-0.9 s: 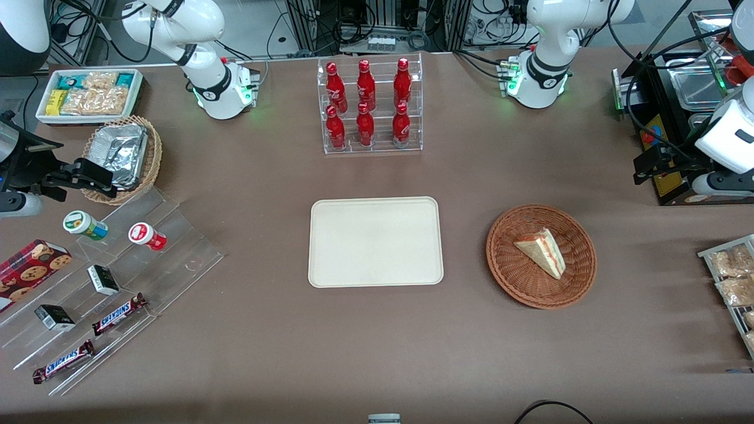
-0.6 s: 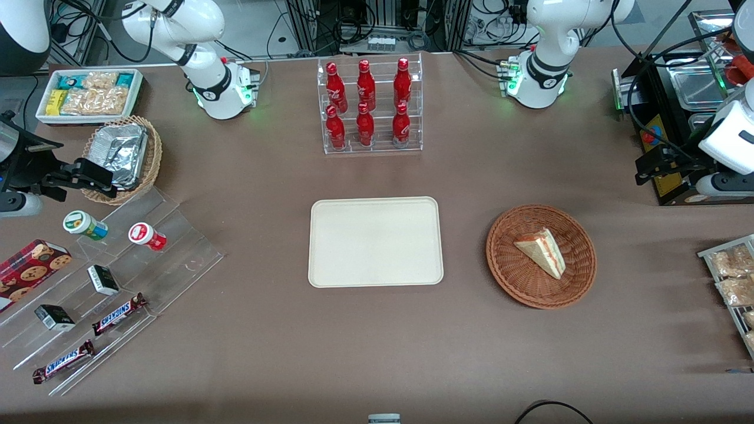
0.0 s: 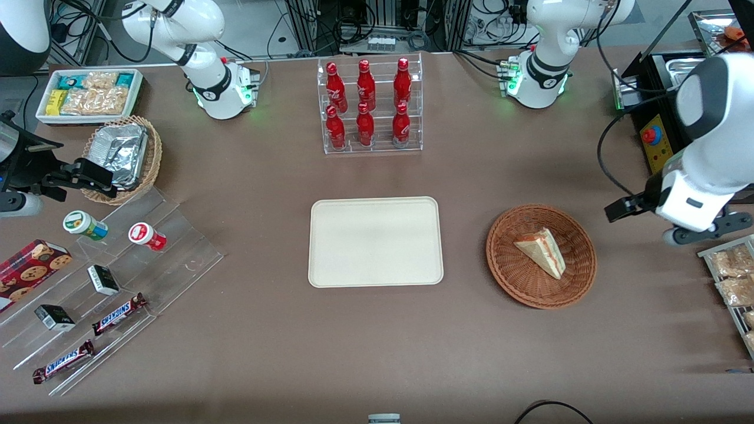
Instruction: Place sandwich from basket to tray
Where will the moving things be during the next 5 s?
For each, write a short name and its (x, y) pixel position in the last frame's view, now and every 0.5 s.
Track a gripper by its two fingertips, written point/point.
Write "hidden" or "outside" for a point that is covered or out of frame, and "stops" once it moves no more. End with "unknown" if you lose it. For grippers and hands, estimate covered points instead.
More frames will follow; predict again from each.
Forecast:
triangular sandwich: (542, 252) (542, 252) (542, 252) (542, 252) (542, 252) (543, 252) (546, 249) (507, 246) (454, 242) (410, 240) (400, 238)
gripper: (611, 218)/(651, 206) (573, 244)/(602, 226) (545, 255)/(570, 235) (539, 253)/(563, 233) (536, 249)/(560, 229) (536, 245)/(552, 232) (542, 240)/(547, 236) (525, 227)/(530, 225) (454, 220)/(460, 218) (406, 222)/(411, 221) (395, 222)/(400, 221)

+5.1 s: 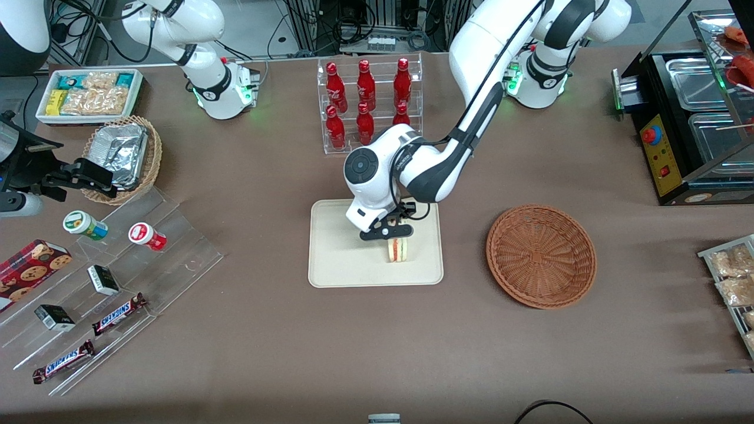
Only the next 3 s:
gripper: (395, 221)/(400, 221) (394, 223)/(399, 223) (381, 227)/(405, 224) (401, 214)/(438, 204) (474, 202)/(518, 191) (582, 176)/(635, 170) (644, 160)/(696, 160)

